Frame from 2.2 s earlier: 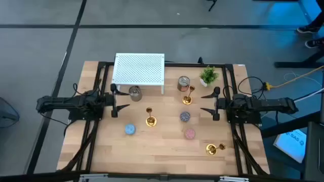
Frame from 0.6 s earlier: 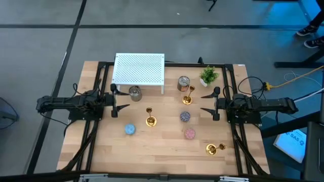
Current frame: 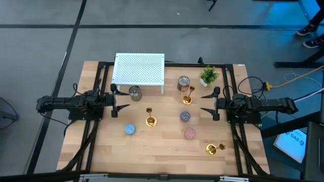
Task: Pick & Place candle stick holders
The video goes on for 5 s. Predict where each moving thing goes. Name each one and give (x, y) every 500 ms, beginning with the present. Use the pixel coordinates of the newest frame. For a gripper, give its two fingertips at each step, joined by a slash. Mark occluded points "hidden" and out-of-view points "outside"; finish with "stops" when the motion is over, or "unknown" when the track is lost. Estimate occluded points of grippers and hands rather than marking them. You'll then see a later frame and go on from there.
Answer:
gold candlestick holder: (189, 96) (189, 96) (189, 96) (189, 96) (189, 96) (189, 96) (189, 96) (187, 94) (184, 88) (182, 80) (180, 72)
robot's right gripper: (201, 108)/(201, 98) (200, 108)/(201, 98) (199, 109)/(199, 99) (195, 118)/(194, 109) (190, 102)/(194, 94) (187, 96)/(191, 90) (188, 94)/(189, 92) (187, 92)/(187, 91) (183, 86)/(183, 85) (183, 74)/(183, 74) (181, 68)/(181, 68)

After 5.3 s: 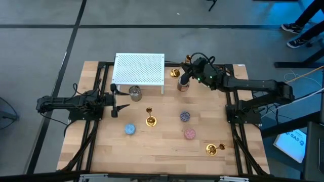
gold candlestick holder: (180, 67) (177, 57) (168, 50) (161, 46) (158, 49) stops
robot's right gripper: (181, 63)/(181, 63) (178, 53)/(178, 53) (169, 43)/(169, 42) (159, 42)/(160, 41) (157, 46)/(158, 46) (156, 47)/(157, 46) (156, 47)/(156, 47) (154, 49)/(156, 47) (156, 52)/(161, 46) (164, 64)/(168, 58) (172, 74)/(176, 67)

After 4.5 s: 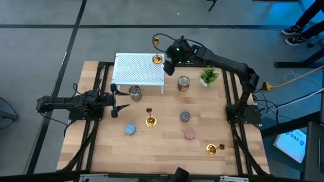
robot's right gripper: (164, 64)/(168, 58) (172, 74)/(176, 67) (171, 94)/(173, 86) (170, 107)/(171, 98) (162, 114)/(163, 106) (152, 116)/(152, 108) (150, 115)/(151, 108) (147, 116)/(147, 109) (148, 114)/(148, 111) (148, 113)/(148, 112) (145, 109)/(145, 108)

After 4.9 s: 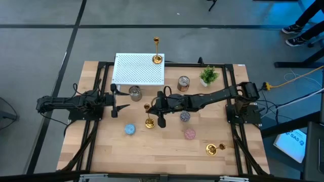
gold candlestick holder: (149, 117) (146, 102) (144, 87) (142, 72) (141, 57) (142, 49) (141, 51) (142, 52) stops
robot's right gripper: (146, 111)/(146, 110) (141, 96)/(141, 95) (142, 80)/(142, 79) (142, 59)/(142, 59) (140, 47)/(140, 47) (142, 40)/(142, 40) (141, 42)/(141, 42) (140, 44)/(140, 43) (139, 49)/(140, 48) (141, 51)/(144, 46) (143, 63)/(146, 56)

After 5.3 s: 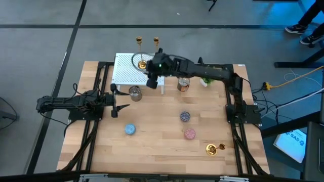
robot's left gripper: (130, 95)/(130, 104) (130, 95)/(130, 104) (130, 95)/(130, 104) (130, 95)/(130, 104) (130, 95)/(130, 104) (129, 95)/(129, 104) (128, 93)/(128, 102) (130, 85)/(132, 94) (137, 73)/(141, 78) (143, 72)/(143, 72) (142, 69)/(142, 69)
robot's right gripper: (144, 73)/(146, 69) (147, 71)/(147, 70) (146, 68)/(146, 67) (141, 76)/(141, 76) (144, 90)/(144, 90) (164, 95)/(164, 95) (173, 100)/(173, 100) stops

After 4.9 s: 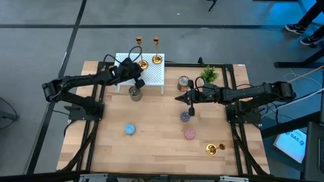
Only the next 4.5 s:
robot's left gripper: (143, 70)/(143, 70) (142, 68)/(142, 68) (143, 68)/(143, 68) (146, 69)/(146, 69) (145, 67)/(145, 67) (145, 67)/(145, 67) (144, 69)/(144, 69) (141, 61)/(141, 61) (143, 62)/(143, 62) (142, 64)/(142, 64)

